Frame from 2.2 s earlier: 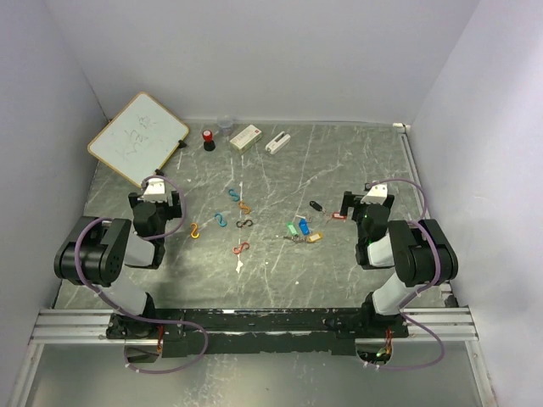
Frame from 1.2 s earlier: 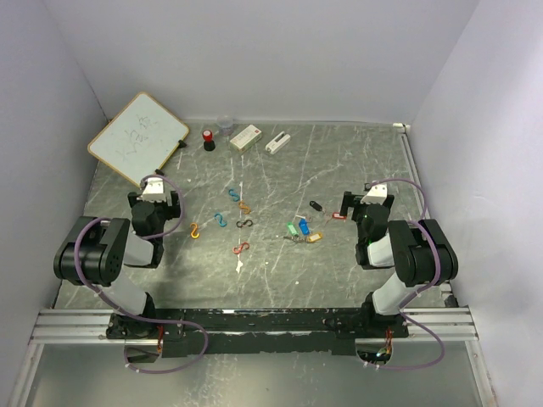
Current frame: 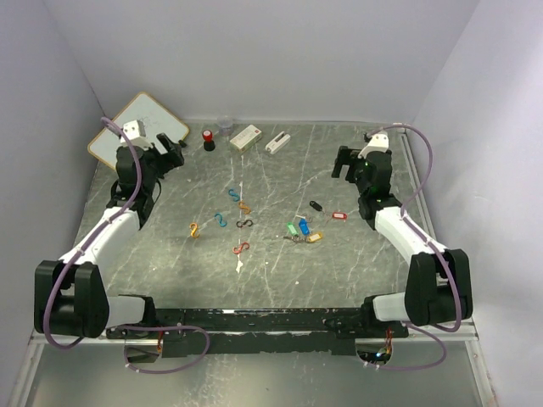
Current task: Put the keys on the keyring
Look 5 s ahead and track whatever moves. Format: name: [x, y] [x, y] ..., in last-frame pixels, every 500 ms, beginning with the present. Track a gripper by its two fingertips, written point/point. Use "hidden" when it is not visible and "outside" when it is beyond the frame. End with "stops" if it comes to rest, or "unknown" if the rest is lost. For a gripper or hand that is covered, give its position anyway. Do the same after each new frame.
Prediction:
robot's left gripper: [155, 154]/[180, 146] [189, 175]/[210, 171] [184, 217]/[205, 211] [182, 230]/[201, 223] [181, 236]/[199, 230] [183, 234]/[200, 229] [190, 228]/[199, 226] [197, 225]/[197, 225] [204, 219]/[204, 219] [214, 216]/[214, 216] [217, 218]/[217, 218]
robot's right gripper: [336, 160]/[365, 162] [315, 172]/[344, 172] [310, 204]/[337, 204] [311, 204]/[338, 205] [311, 204]/[338, 205] [311, 204]/[339, 205] [311, 204]/[339, 206] [312, 205]/[340, 206] [312, 208]/[339, 210] [312, 213]/[327, 213] [302, 213]/[313, 212]

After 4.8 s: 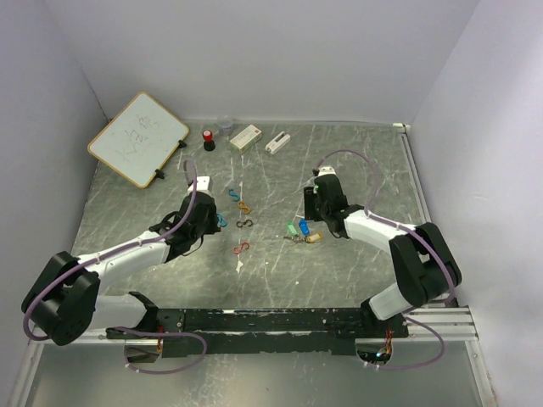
robot's right gripper: [305, 210]/[317, 209] [302, 215]/[311, 213] [303, 215]/[310, 213] [303, 215]/[312, 213] [297, 218]/[312, 215] [298, 213]/[313, 210] [299, 210]/[314, 208] [302, 208]/[316, 206] [303, 211]/[314, 209] [304, 214]/[313, 213] [307, 214]/[311, 213]

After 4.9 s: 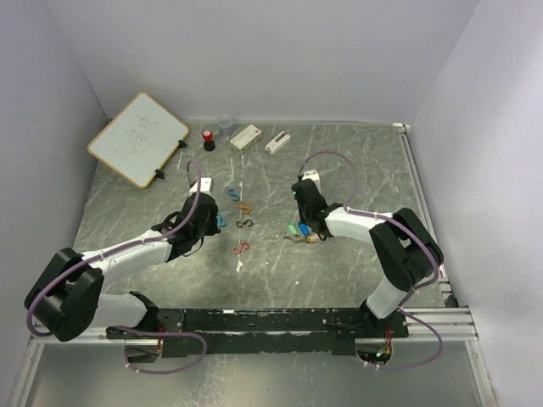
yellow-orange S-shaped carabiner: hidden hidden hidden [234, 200] [251, 201] [260, 202] [265, 203] [265, 202] [266, 202] hidden hidden
key with blue tag: [303, 222] hidden hidden [289, 209] [273, 214] [268, 213] [266, 213] [267, 212] [267, 213] [268, 216] [262, 219]
robot's left gripper: [216, 220]/[216, 220] [216, 220]/[216, 220] [220, 211]/[220, 211] [236, 203]/[236, 203] [253, 203]/[253, 203] [266, 205]/[266, 205] [267, 206]/[267, 206] [268, 205]/[268, 205] [267, 205]/[267, 205] [263, 199]/[275, 201] [251, 196]/[270, 198]
robot's right gripper: [306, 214]/[311, 213] [309, 213]/[309, 213] [304, 197]/[305, 197] [292, 201]/[293, 200] [274, 205]/[275, 205] [270, 207]/[270, 207] [269, 207]/[269, 207] [269, 209]/[269, 209] [269, 212]/[269, 211] [271, 211]/[272, 210] [273, 209]/[273, 208]

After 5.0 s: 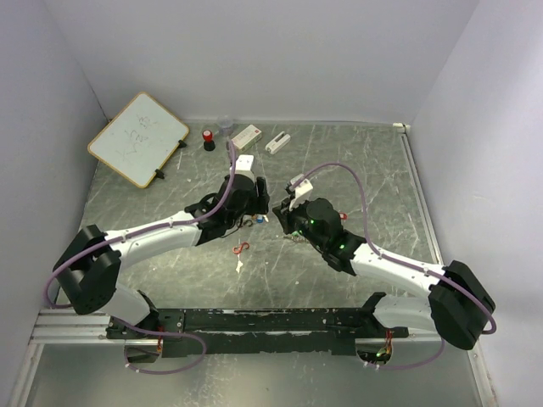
yellow-orange S-shaped carabiner: hidden [255, 211] [254, 213] [254, 213] [254, 213] [254, 213] [255, 213] [262, 209] [276, 196] [276, 198] hidden
robot's left gripper: [250, 195]/[269, 197] [235, 197]/[254, 198] [215, 204]/[235, 203] [211, 206]/[231, 205] stops
robot's right gripper: [273, 209]/[273, 208] [263, 212]/[274, 207] [250, 205]/[264, 203] [257, 206]/[268, 206] [258, 209]/[268, 210] [258, 205]/[265, 205] [261, 205]/[263, 205] [266, 198]/[267, 198] [276, 187]/[277, 187] [279, 186]/[279, 186] [305, 158]/[306, 158]

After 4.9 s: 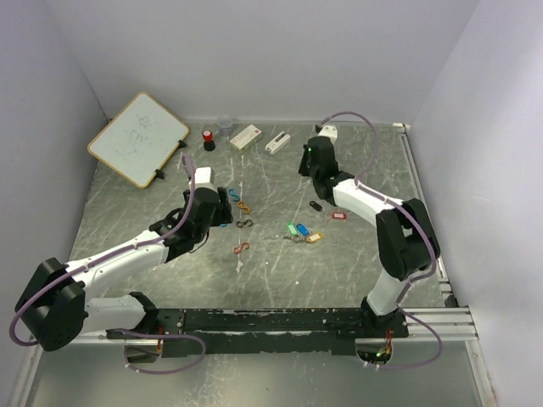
robot's left gripper: [209, 207]/[230, 205] [211, 208]/[231, 206] [210, 210]/[230, 209] [210, 211]/[231, 209] [217, 215]/[242, 215] [219, 219]/[242, 218] [211, 220]/[234, 215] [210, 225]/[229, 218] [212, 224]/[228, 217] [212, 222]/[228, 216] [215, 220]/[225, 216]
robot's right gripper: [303, 161]/[304, 161] [306, 159]/[306, 159] [300, 159]/[306, 160] [311, 169]/[324, 172] [297, 206]/[315, 207] [293, 218]/[308, 217] [291, 219]/[305, 217] [291, 215]/[306, 213] stops

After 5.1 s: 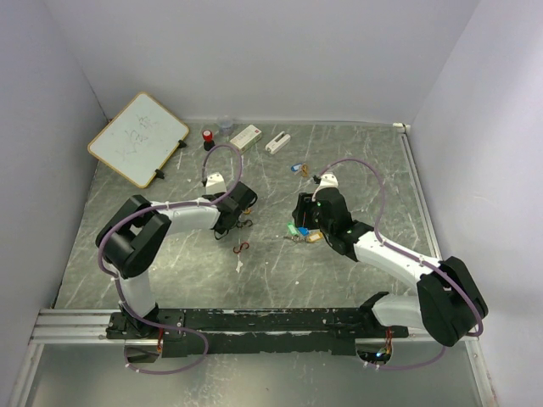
teal S-shaped carabiner: hidden hidden hidden hidden [236, 215] [236, 215] [237, 215] [237, 216] [242, 216] [252, 215] [263, 213]
key with green tag: [292, 231] [292, 231] [292, 231] [292, 231] [292, 231] [292, 231] [292, 231] [292, 231] [291, 230] [286, 227] [281, 224]
robot's left gripper: [216, 219]/[224, 216] [221, 217]/[221, 217] [224, 213]/[224, 213] [232, 206]/[232, 206] [235, 209]/[235, 209] [236, 209]/[236, 209] [236, 209]/[236, 209] [236, 210]/[236, 210] [236, 210]/[236, 210] [243, 211]/[243, 211] [266, 208]/[266, 208]
robot's right gripper: [293, 213]/[308, 212] [294, 213]/[308, 212] [296, 224]/[309, 223] [294, 230]/[303, 228] [291, 231]/[299, 229] [291, 232]/[298, 230] [292, 233]/[297, 232] [294, 233]/[295, 233] [296, 228]/[296, 228] [293, 217]/[294, 217] [283, 214]/[284, 214]

